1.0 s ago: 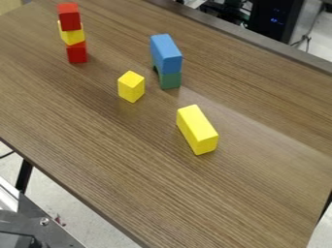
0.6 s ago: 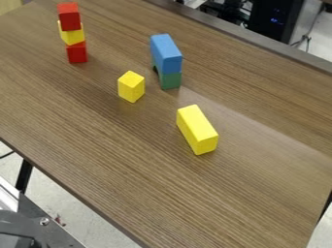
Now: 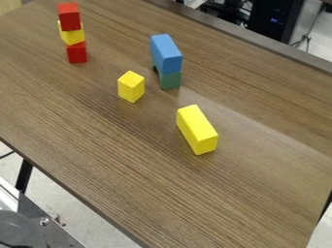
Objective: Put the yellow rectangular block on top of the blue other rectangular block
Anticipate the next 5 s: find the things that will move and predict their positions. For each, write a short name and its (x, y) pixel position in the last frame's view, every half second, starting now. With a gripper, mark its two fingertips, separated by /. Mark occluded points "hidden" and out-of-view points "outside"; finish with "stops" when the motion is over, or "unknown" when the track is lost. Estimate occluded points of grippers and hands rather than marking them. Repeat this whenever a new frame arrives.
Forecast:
yellow rectangular block: (197, 129) (197, 129) (197, 129) (197, 129) (197, 129) (197, 129) (196, 128) (193, 124) (198, 69) (188, 42) (177, 37)
black robot gripper: outside (121, 20)/(160, 13) (161, 80)/(203, 75) (173, 96)/(214, 88) (169, 121)/(209, 112) (175, 134)/(214, 123) (179, 135)/(217, 123) (179, 136)/(213, 124) (186, 81)/(218, 70) (178, 56)/(208, 44) (167, 52)/(195, 40)

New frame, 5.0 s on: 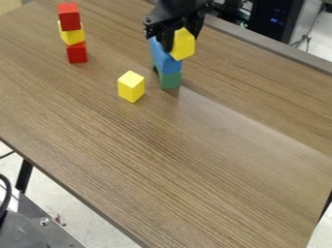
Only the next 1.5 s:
yellow rectangular block: (177, 37) (172, 38) (171, 36) (169, 34)
black robot gripper: (167, 52)/(195, 40) (163, 54)/(190, 42) (162, 53)/(190, 41) (156, 55)/(187, 43)

